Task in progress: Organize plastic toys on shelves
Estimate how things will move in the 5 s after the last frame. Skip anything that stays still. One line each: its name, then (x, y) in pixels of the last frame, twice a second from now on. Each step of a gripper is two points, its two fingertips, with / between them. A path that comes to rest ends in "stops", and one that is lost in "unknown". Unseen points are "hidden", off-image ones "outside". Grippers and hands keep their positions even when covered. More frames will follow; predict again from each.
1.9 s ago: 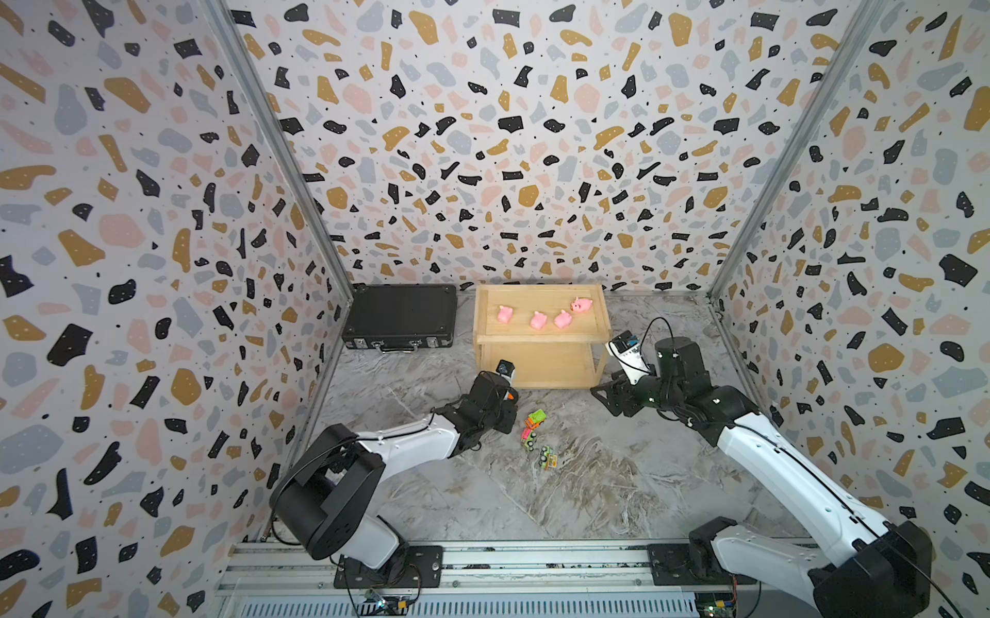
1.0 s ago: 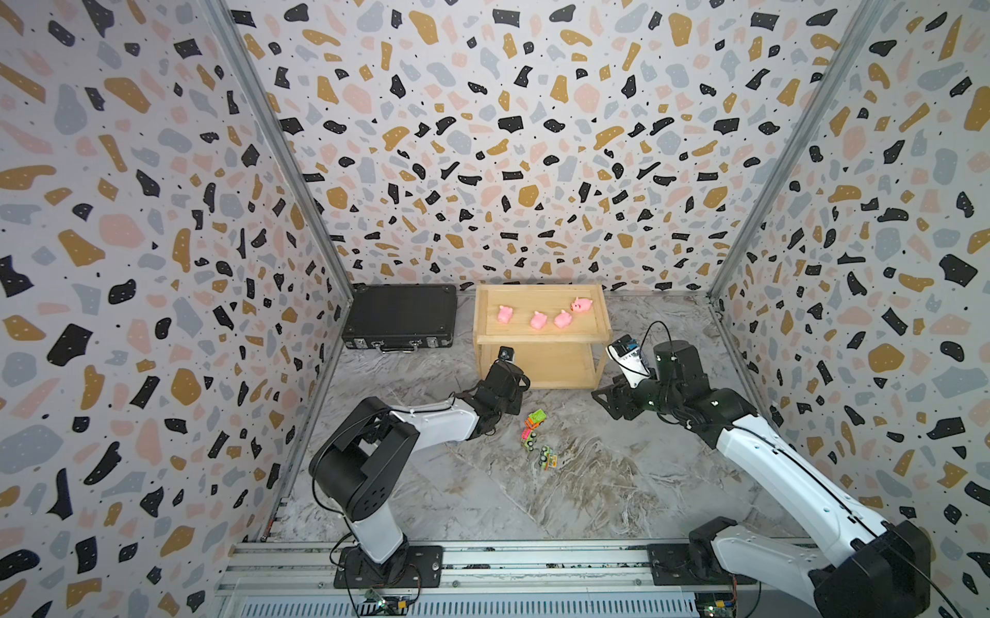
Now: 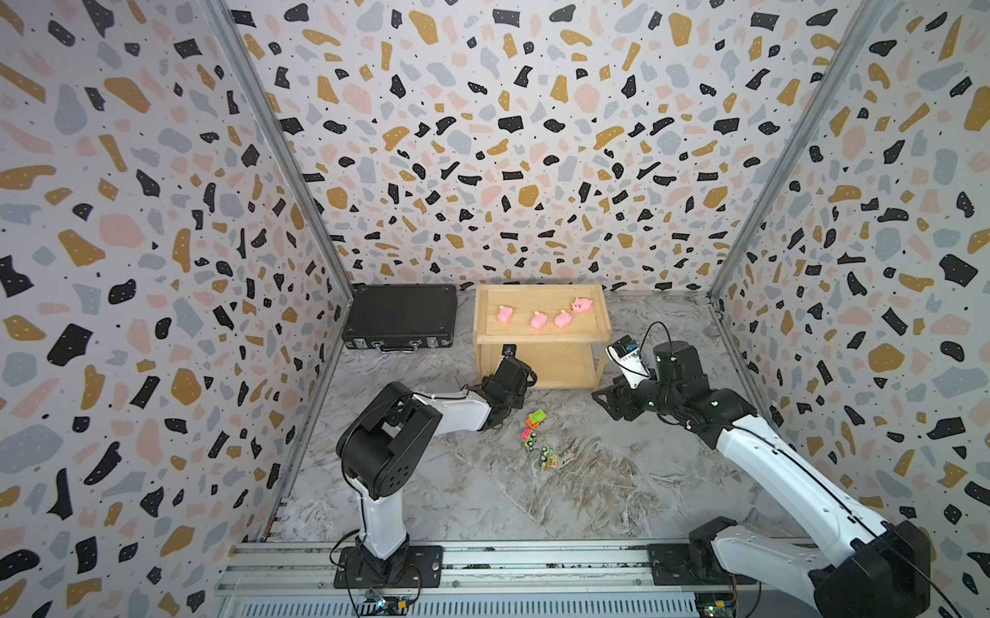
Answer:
left gripper: (515, 372)/(531, 377) (515, 371)/(531, 375) (512, 371)/(527, 375) (508, 371)/(524, 374) (508, 373)/(524, 376) (510, 375)/(527, 379) (510, 385)/(529, 389) (510, 391)/(529, 397) stops
right gripper: (592, 394)/(605, 388) (592, 396)/(605, 389) (592, 397)/(605, 391) (592, 398)/(605, 392) (592, 402)/(605, 395) (592, 406)/(605, 399) (592, 408)/(605, 400) (591, 408)/(603, 400) (594, 388)/(605, 381) (592, 369)/(603, 363) (592, 355)/(604, 351)

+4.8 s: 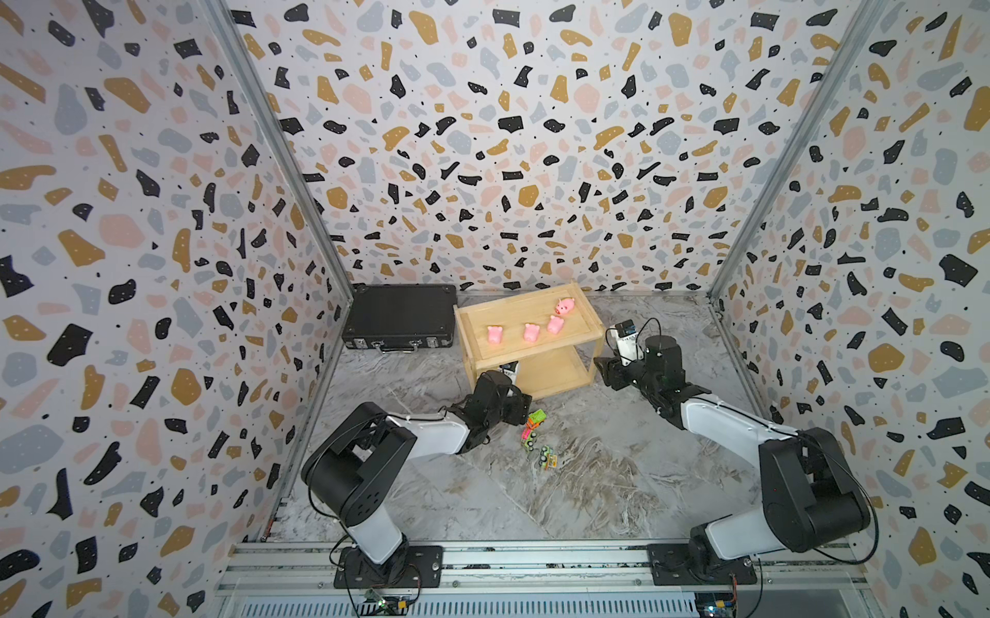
left gripper: (512, 391)/(532, 397) (515, 390)/(535, 397) (519, 388)/(539, 397) (517, 386)/(537, 396) (518, 389)/(538, 397) (521, 396)/(541, 405) (515, 416)/(532, 425) (500, 423)/(515, 423) (482, 429)/(498, 428) stops
right gripper: (594, 360)/(605, 355) (590, 348)/(602, 344) (591, 347)/(602, 344) (588, 355)/(599, 351) (585, 355)/(597, 351) (585, 352)/(597, 349) (586, 354)/(599, 351) (600, 380)/(614, 377) (566, 435)/(579, 425) (545, 457)/(557, 447) (540, 455)/(552, 445)

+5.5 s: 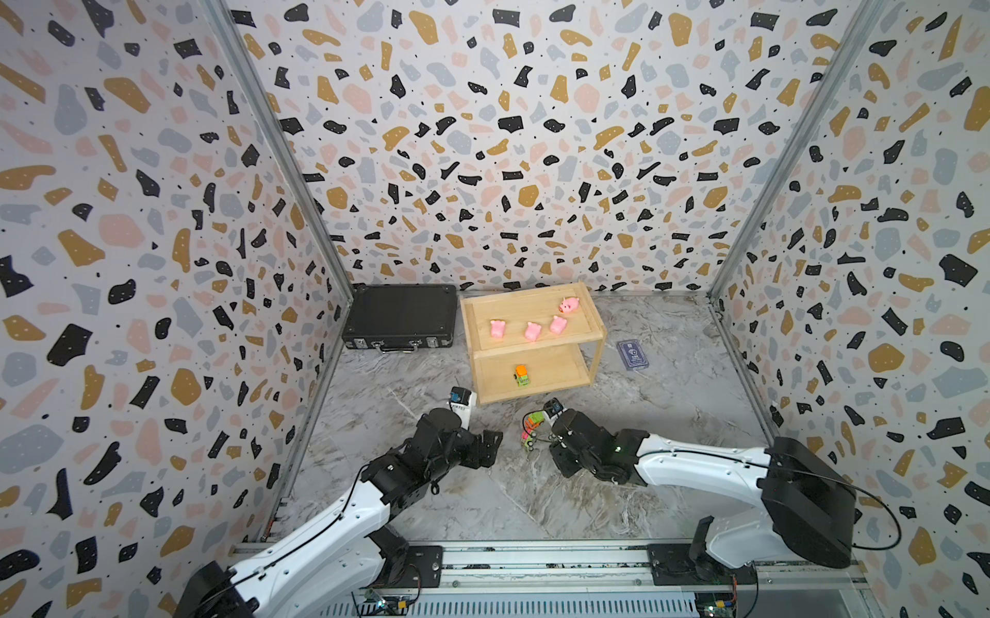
olive and grey toy truck: hidden (538, 426) (537, 425) (538, 424) (540, 420) (538, 391) (546, 391) (548, 387) (549, 383) (554, 386) (564, 392)
left gripper: (489, 433)/(504, 434) (518, 413)/(524, 426) (534, 417)/(535, 433) (538, 416)/(538, 431) (540, 414)/(540, 426) (535, 383)/(534, 394) (541, 380)/(540, 391) (546, 379)/(543, 390) (549, 379)/(546, 389) (525, 375)/(536, 387) (479, 374)/(515, 384)
right gripper: (548, 450)/(557, 440) (535, 434)/(543, 422) (535, 433)/(543, 420) (537, 434)/(545, 418) (541, 437)/(549, 414) (549, 408)/(557, 385) (549, 414)/(555, 388) (551, 402)/(554, 382) (551, 392)/(552, 377) (554, 394)/(559, 382) (563, 399)/(573, 389)

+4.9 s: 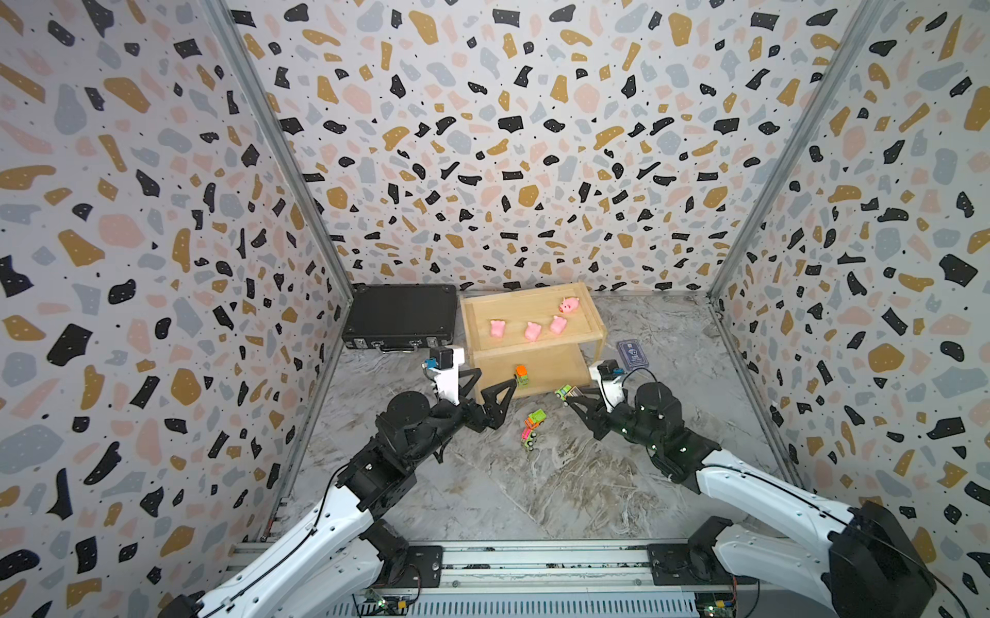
olive and grey toy truck: (565, 392) (561, 389) (557, 384) (554, 379) (550, 375) stops
left gripper: (481, 372)/(517, 383) (471, 379)/(506, 387) (468, 382)/(502, 388) (466, 384)/(499, 389) (465, 385)/(497, 389) (465, 386)/(497, 391) (480, 408)/(505, 413) (486, 433)/(506, 438) stops
right gripper: (565, 400)/(574, 389) (558, 395)/(569, 389) (553, 389)/(564, 385) (549, 384)/(560, 380) (546, 382)/(559, 378) (546, 385)/(562, 381) (552, 392)/(569, 388) (546, 417)/(561, 408) (532, 427)/(544, 412) stops

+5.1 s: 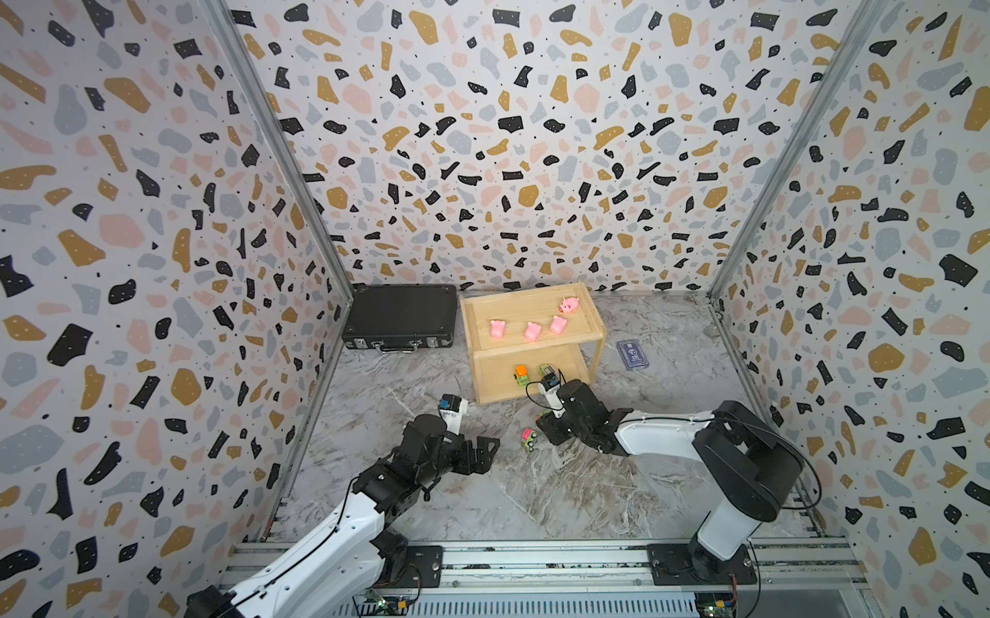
lime green toy truck with orange cab: hidden (564, 399) (568, 388) hidden hidden hidden hidden (566, 377) stops
left gripper: (481, 436)/(500, 440) (481, 436)/(500, 440) (481, 436)/(500, 440) (481, 436)/(500, 440) (481, 436)/(500, 440) (481, 436)/(500, 440) (482, 436)/(500, 441) (485, 437)/(504, 442) (489, 437)/(507, 442) (499, 435)/(515, 443) (516, 433)/(531, 445)
right gripper: (535, 422)/(546, 413) (555, 403)/(569, 398) (562, 388)/(574, 385) (558, 377)/(571, 374) (557, 375)/(569, 372) (553, 374)/(569, 371) (552, 376)/(571, 373) (555, 387)/(574, 382) (552, 400)/(570, 393) (554, 415)/(569, 407) (558, 425)/(574, 416)

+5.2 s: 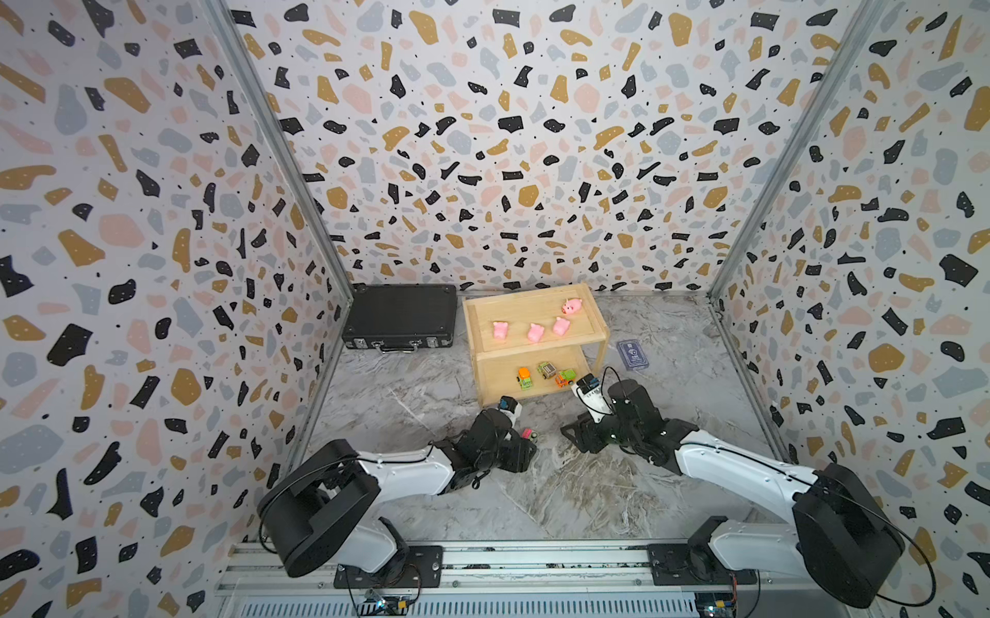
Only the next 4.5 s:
pink and green toy truck: (529, 439) hidden hidden (539, 422) (550, 422) stops
left gripper: (523, 433)/(537, 447) (526, 432)/(539, 442) (528, 427)/(540, 437) (535, 417)/(545, 428) (545, 416)/(553, 430) (548, 417)/(555, 431) (549, 416)/(557, 435) (537, 410)/(554, 430) (514, 399)/(544, 416) (552, 402)/(550, 414)
right gripper: (560, 430)/(575, 420) (564, 428)/(579, 419) (566, 428)/(582, 418) (566, 420)/(582, 410) (562, 415)/(575, 407) (557, 422)/(566, 410) (553, 426)/(560, 414) (552, 423)/(557, 413) (555, 417)/(558, 408) (555, 414)/(558, 405)

